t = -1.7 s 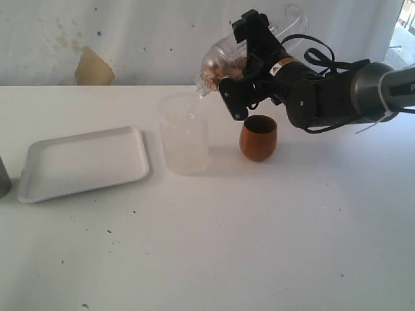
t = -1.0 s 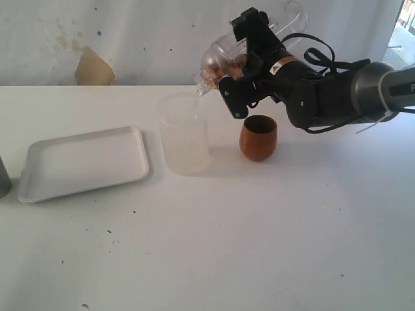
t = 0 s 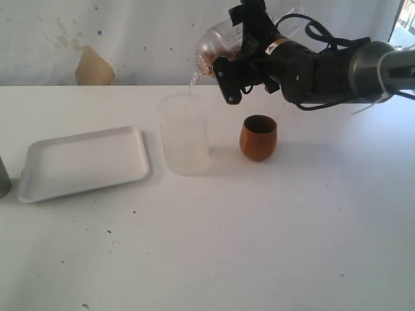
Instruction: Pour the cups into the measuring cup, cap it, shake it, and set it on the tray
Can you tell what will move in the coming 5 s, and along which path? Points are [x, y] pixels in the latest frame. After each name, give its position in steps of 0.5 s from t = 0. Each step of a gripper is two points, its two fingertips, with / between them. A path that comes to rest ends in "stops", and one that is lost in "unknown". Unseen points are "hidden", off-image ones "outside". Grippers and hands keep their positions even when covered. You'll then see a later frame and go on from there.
clear plastic shaker: [246, 35] [242, 46] [237, 54] [234, 49] [231, 46] [231, 46] [231, 46] [231, 46] [231, 47] [229, 49] [225, 49]
robot's right gripper: [248, 54]/[235, 12] [246, 53]/[229, 12] [243, 65]/[226, 28] [239, 57]/[219, 21] [236, 57]/[216, 22] [236, 57]/[216, 22] [236, 57]/[215, 22] [236, 57]/[215, 22] [236, 60]/[214, 27] [234, 60]/[210, 28] [231, 59]/[206, 29]

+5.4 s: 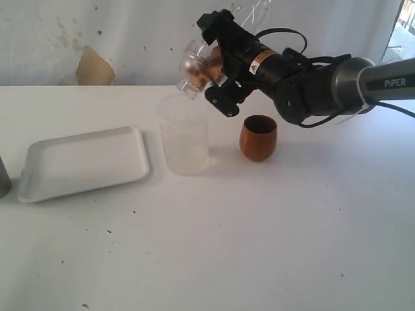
clear plastic shaker: [223, 43] [220, 44] [219, 42] [218, 42] [216, 39] [213, 27] [213, 27] [213, 27] [211, 24] [160, 18] [102, 72]
robot's right gripper: [229, 51]/[204, 20] [226, 50]/[200, 21] [219, 55]/[208, 14] [214, 58]/[213, 13] [215, 62]/[213, 17] [202, 51]/[228, 9] [202, 50]/[228, 9] [202, 50]/[228, 9] [197, 42]/[231, 8] outside [70, 86]/[117, 73]

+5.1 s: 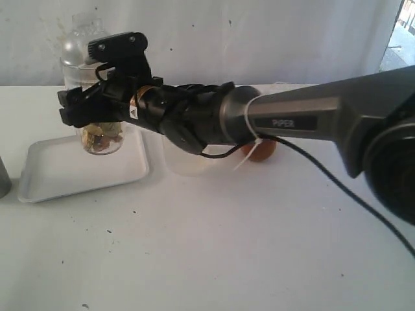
clear plastic shaker: [92, 86] [89, 120] stops
robot's right gripper: [63, 97]/[109, 83] [63, 128]/[103, 112] [61, 127]/[106, 109] [63, 129]/[110, 109] [54, 89]/[107, 68] [56, 20]/[114, 6] outside outside outside stops

